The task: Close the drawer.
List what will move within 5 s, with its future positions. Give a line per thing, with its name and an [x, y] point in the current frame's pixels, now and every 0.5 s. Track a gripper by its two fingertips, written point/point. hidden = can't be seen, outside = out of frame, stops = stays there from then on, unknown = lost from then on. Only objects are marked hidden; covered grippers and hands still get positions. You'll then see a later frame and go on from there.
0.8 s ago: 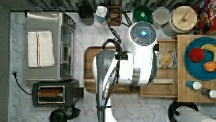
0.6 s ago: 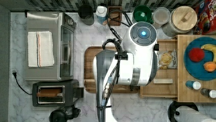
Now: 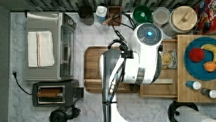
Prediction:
wooden drawer with black handle: [159, 68] [159, 68] [159, 68] [159, 68] [159, 68] [159, 68] [159, 68] [161, 68] [167, 68] [177, 68] [186, 68]
bag of potato chips: [163, 61] [163, 61] [163, 61] [163, 61] [163, 61] [163, 61] [163, 61] [164, 61] [170, 61] [179, 61] hidden
pale wooden block: [163, 81] [163, 81] [163, 81] [163, 81] [163, 81] [163, 81] [163, 81] [164, 81] [170, 81] [179, 81] hidden
gripper: [130, 60]/[126, 57] [135, 61]/[120, 55] [129, 61]/[119, 59] [120, 61]/[117, 61] [118, 61]/[116, 61] [121, 64]/[118, 65] [123, 65]/[120, 66] [129, 64]/[127, 64] [138, 65]/[135, 65] [146, 63]/[144, 64] [161, 64]/[159, 65]

